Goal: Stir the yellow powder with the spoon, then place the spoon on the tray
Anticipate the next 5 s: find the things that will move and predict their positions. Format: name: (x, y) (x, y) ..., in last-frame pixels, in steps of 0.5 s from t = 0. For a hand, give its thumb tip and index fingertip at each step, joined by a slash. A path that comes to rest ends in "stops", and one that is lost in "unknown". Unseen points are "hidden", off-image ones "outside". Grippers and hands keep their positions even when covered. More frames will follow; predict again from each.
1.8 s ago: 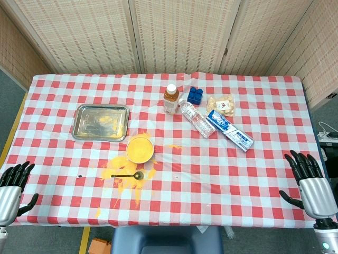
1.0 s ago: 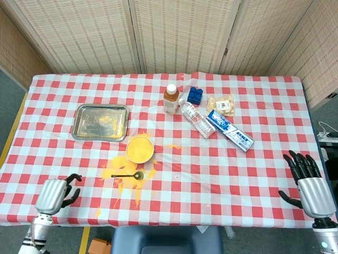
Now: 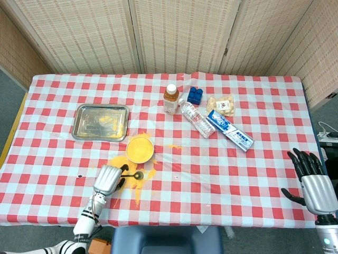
dark metal spoon: (129, 176) (129, 176) (129, 176) (130, 176) (128, 176) (127, 164) (131, 153) (134, 151) stops
left robot hand: (124, 179)/(127, 169) (129, 179)/(132, 172) (130, 178)/(132, 173) (130, 177)/(132, 174) (128, 177)/(130, 173) (126, 166)/(127, 162) (130, 155)/(131, 151) (132, 151)/(135, 141) (126, 153)/(130, 142) (114, 158)/(118, 149) (115, 161)/(119, 153)
right robot hand: (281, 189)/(288, 152) (283, 189)/(289, 152) (285, 189)/(292, 152) (286, 190)/(293, 153) (286, 190)/(293, 153) (287, 190)/(294, 153) (288, 189)/(296, 151) stops

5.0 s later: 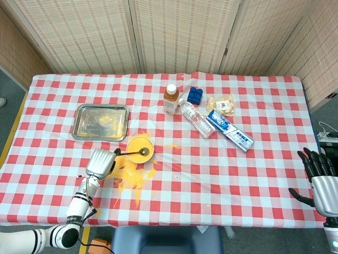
dark metal spoon: (135, 153) (137, 157) (140, 158) (142, 159) (142, 159) (142, 159) (140, 158) stops
left robot hand: (115, 161)/(119, 153) (120, 171)/(125, 165) (127, 176)/(133, 165) (133, 182)/(140, 170) (137, 180)/(142, 171) (137, 176)/(141, 169) (136, 173)/(140, 167) (136, 175)/(140, 168) (134, 173)/(138, 166) (132, 171)/(136, 165) (130, 170)/(134, 164)

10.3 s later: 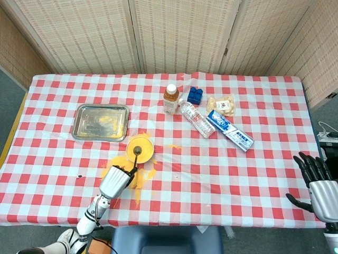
dark metal spoon: (136, 160) (135, 159) (134, 159) (131, 159) (130, 158) (130, 157) (131, 157) (129, 157) stops
left robot hand: (134, 173)/(136, 168) (133, 173)/(135, 168) (131, 172)/(133, 167) (130, 170)/(131, 165) (128, 165)/(129, 160) (128, 162)/(128, 157) (129, 160)/(129, 156) (127, 159)/(127, 155) (126, 157)/(126, 154) (126, 157)/(126, 154) (123, 157)/(123, 153)

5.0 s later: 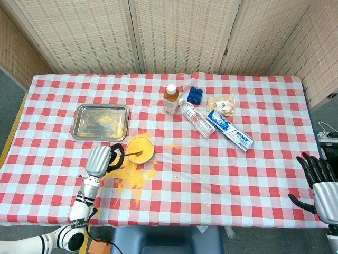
dark metal spoon: (129, 155) (126, 149) (127, 147) (128, 151) (129, 154) (128, 150) (128, 149) (130, 154) (129, 151) (132, 159) (135, 159)
left robot hand: (123, 157)/(123, 153) (120, 151)/(120, 148) (121, 151)/(121, 148) (122, 155)/(122, 151) (123, 158)/(124, 154) (123, 153)/(123, 149) (124, 152)/(124, 149) (125, 157)/(125, 153) (125, 157)/(125, 153) (128, 162)/(129, 159) (129, 162)/(129, 158)

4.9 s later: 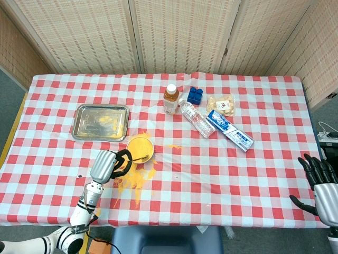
dark metal spoon: (135, 160) (133, 156) (127, 146) (131, 149) (131, 151) (129, 145) (130, 138) (111, 123) (96, 121) (97, 123) (97, 123)
left robot hand: (130, 162)/(130, 159) (125, 158)/(125, 155) (119, 149)/(119, 146) (122, 152)/(122, 149) (120, 153)/(120, 150) (116, 147)/(116, 143) (117, 141)/(117, 138) (101, 125)/(101, 122) (87, 120)/(87, 110) (97, 129)/(93, 104) (67, 182)/(64, 153)
right robot hand: (290, 196)/(298, 158) (289, 197)/(296, 159) (288, 199)/(295, 161) (289, 199)/(295, 161) (289, 199)/(296, 161) (288, 199)/(295, 161) (288, 199)/(295, 160) (288, 196)/(294, 157) (285, 192)/(292, 155) (287, 193)/(294, 155) (287, 190)/(297, 153)

